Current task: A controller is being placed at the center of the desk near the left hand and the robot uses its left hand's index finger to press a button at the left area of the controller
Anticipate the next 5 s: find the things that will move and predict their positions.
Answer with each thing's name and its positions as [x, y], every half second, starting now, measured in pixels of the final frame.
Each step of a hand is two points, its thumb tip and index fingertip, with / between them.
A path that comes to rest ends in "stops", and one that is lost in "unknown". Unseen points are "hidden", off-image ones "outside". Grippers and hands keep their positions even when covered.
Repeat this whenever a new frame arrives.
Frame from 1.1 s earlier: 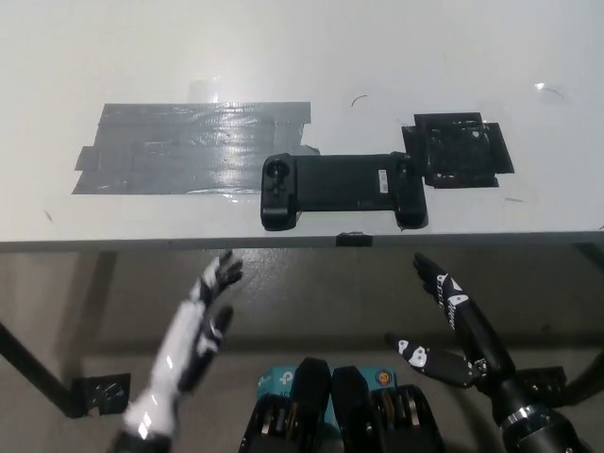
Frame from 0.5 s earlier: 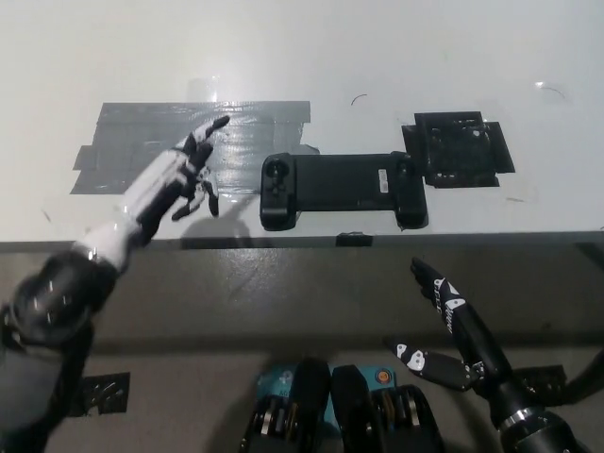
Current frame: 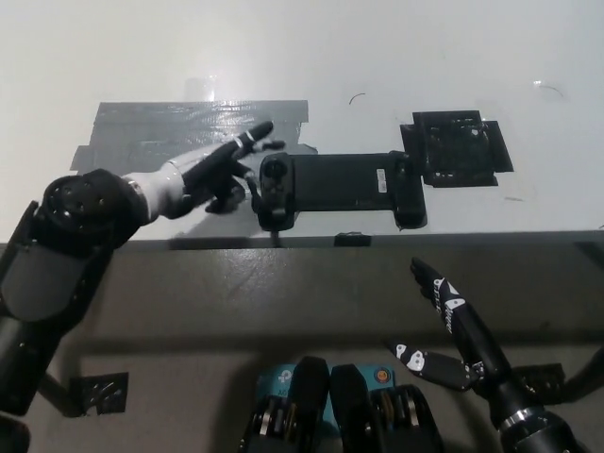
left hand: [271, 126]/[283, 144] [283, 151]/[289, 183] [269, 144]/[277, 179] [264, 139]/[273, 173] [265, 157]/[271, 191] [267, 159]/[273, 191] [272, 159]/[276, 191] [280, 170]/[279, 192] [262, 204]/[279, 208] [220, 321]/[274, 304] [224, 362]/[254, 344]
right hand: [385, 343]/[413, 260] [388, 335]/[417, 251] [387, 329]/[416, 244] [385, 322]/[414, 237] [385, 322]/[414, 237] [384, 320]/[414, 234] [381, 319]/[412, 231] [381, 318]/[412, 232] [381, 324]/[412, 235] [382, 332]/[412, 246] [391, 371]/[418, 291]

